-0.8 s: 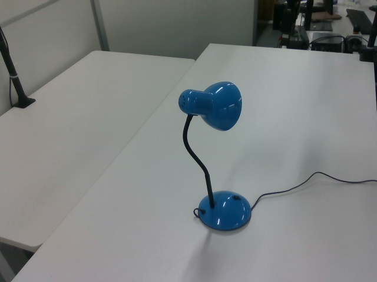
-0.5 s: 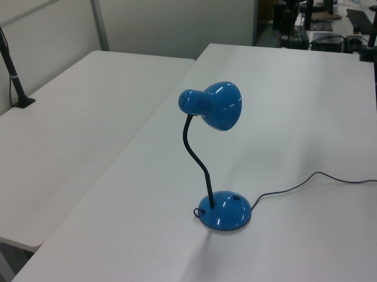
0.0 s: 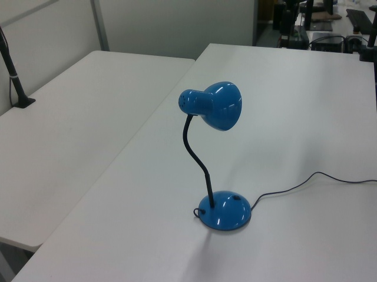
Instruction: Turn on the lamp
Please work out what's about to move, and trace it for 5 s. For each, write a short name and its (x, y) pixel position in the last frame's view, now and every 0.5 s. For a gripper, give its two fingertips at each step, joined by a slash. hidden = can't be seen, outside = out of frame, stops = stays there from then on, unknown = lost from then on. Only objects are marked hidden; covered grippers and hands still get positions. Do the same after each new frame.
gripper: (290, 35)/(284, 47) (286, 42)/(282, 54) (276, 73)/(280, 87) (275, 126)/(275, 130) (258, 169)/(258, 169) (242, 188)/(242, 188) (236, 198)/(236, 198) (237, 199)/(236, 199) (237, 199)/(236, 199) (235, 200)/(235, 200) (240, 200)/(240, 200)

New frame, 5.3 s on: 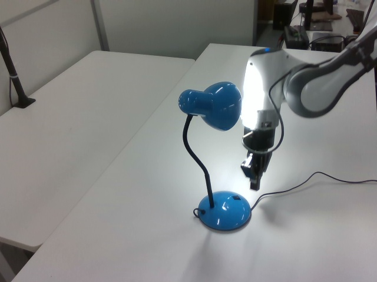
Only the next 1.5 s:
gripper: (255, 190)/(255, 190) (276, 138)/(275, 139) (279, 68)/(276, 73) (283, 41)/(277, 53)

